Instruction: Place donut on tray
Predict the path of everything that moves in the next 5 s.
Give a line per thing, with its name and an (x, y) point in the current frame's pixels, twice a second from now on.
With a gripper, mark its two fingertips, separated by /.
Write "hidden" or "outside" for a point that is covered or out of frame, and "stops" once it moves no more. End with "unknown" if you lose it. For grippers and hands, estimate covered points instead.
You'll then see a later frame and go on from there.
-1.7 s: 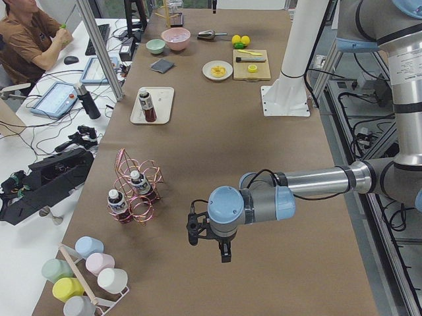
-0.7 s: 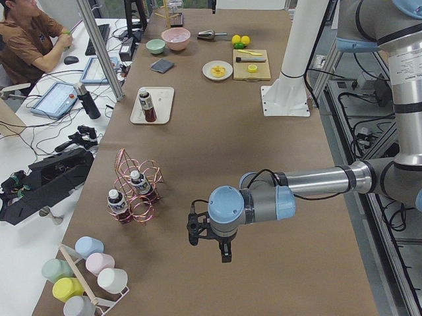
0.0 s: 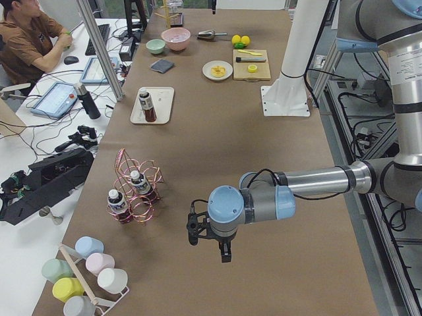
white plate with yellow donut: (218, 70) (218, 70) (218, 70) (218, 70) (218, 70) (218, 70) (218, 70) (218, 70) (218, 70) (214, 71) (205, 72)
left gripper: (214, 14)/(214, 13) (214, 15)/(214, 13) (214, 16)/(214, 14) (212, 21)/(212, 19) (210, 27)/(210, 24) (207, 33)/(207, 30) (207, 48)/(207, 44) (210, 56)/(210, 52) (213, 62)/(213, 58) (213, 65)/(213, 62) (207, 64)/(208, 61)

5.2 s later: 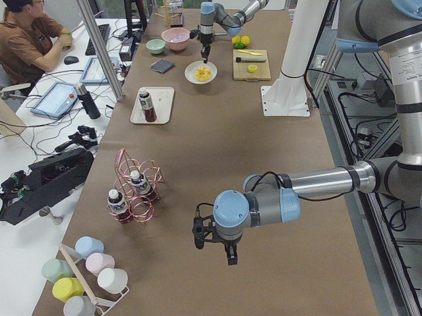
white plate with yellow donut: (201, 72) (184, 80) (167, 87) (154, 92) (150, 94) (152, 97) (153, 100) stops
left gripper: (205, 63)/(206, 61) (191, 71)/(192, 69) (177, 79)/(179, 77) (167, 85)/(168, 83) (164, 85)/(166, 83) (164, 82)/(170, 79) (165, 79)/(175, 75) (172, 65)/(182, 61) (185, 45)/(192, 40) (198, 25)/(201, 20) (207, 13)/(208, 10)

